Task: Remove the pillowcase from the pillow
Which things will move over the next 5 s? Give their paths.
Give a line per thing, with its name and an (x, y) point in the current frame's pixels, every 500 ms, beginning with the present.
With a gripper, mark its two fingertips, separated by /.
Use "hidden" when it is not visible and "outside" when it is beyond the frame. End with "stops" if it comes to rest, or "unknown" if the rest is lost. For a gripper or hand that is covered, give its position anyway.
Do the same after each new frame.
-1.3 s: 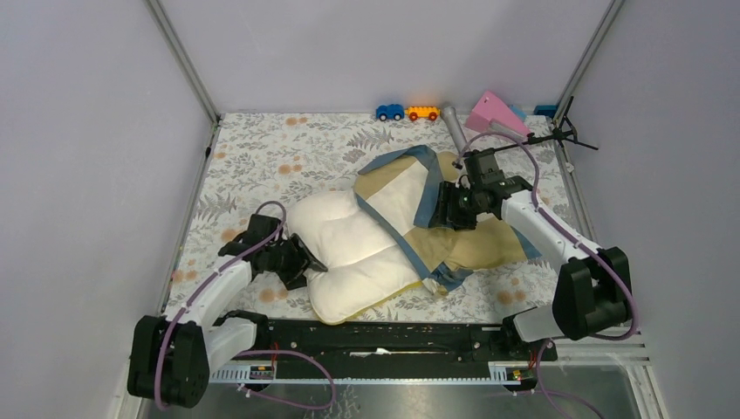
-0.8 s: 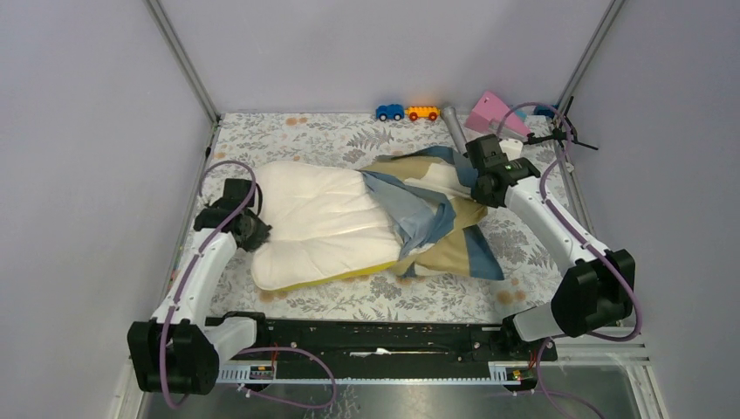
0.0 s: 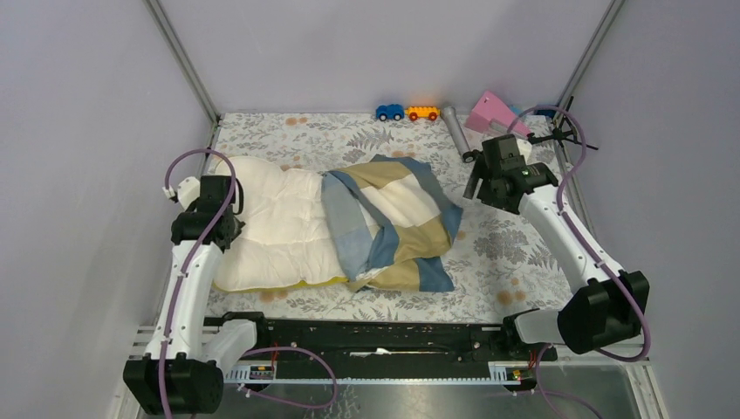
white pillow with yellow edge: (317, 223) (343, 223) (342, 225) (339, 215) (344, 218) (353, 223) (353, 223) (351, 223) (338, 217) (312, 188) (331, 176)
blue, tan and cream pillowcase: (391, 223) (418, 219) (427, 218) (446, 219) (446, 223) (445, 225) (445, 225) (443, 228) (448, 241) (460, 218) (432, 178)
robot's left gripper: (225, 235)/(226, 234) (262, 236)/(263, 235) (256, 242)/(257, 241) (242, 224)/(243, 223) (228, 231)/(257, 211) (250, 209)/(281, 192) (262, 211)/(292, 198) (282, 205)/(284, 204) (259, 209)/(259, 208) (240, 213)/(240, 213) (275, 208)/(275, 207)
robot's right gripper: (471, 196)/(501, 206) (384, 204)/(416, 200) (432, 212)/(432, 211) (483, 210)/(483, 210) (446, 199)/(473, 208) (413, 160)/(446, 158) (381, 168)/(410, 160) (403, 174)/(403, 174) (476, 180)/(476, 180) (499, 170)/(499, 170) (471, 104)/(471, 104)

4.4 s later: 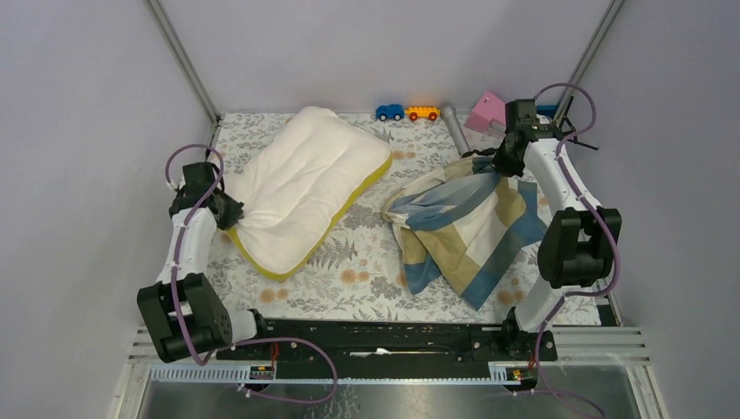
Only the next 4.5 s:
white pillow with yellow edge: (308, 191) (327, 179) (346, 166) (342, 176) stops
blue, tan and cream pillowcase: (466, 227) (438, 186) (410, 146) (390, 177) (384, 188) stops
robot's left gripper: (239, 217)/(240, 216) (259, 209)/(260, 208) (313, 185)/(331, 164) (242, 183)/(267, 157) (243, 206)/(272, 189) (246, 193)/(277, 183) (251, 180)/(283, 179) (252, 200)/(284, 199) (259, 203)/(290, 201) (260, 197)/(292, 195)
robot's right gripper: (500, 174)/(500, 174) (481, 117)/(481, 117) (397, 48)/(420, 55) (447, 137)/(481, 143) (477, 190)/(510, 196) (485, 208)/(516, 211) (485, 206)/(516, 211) stops

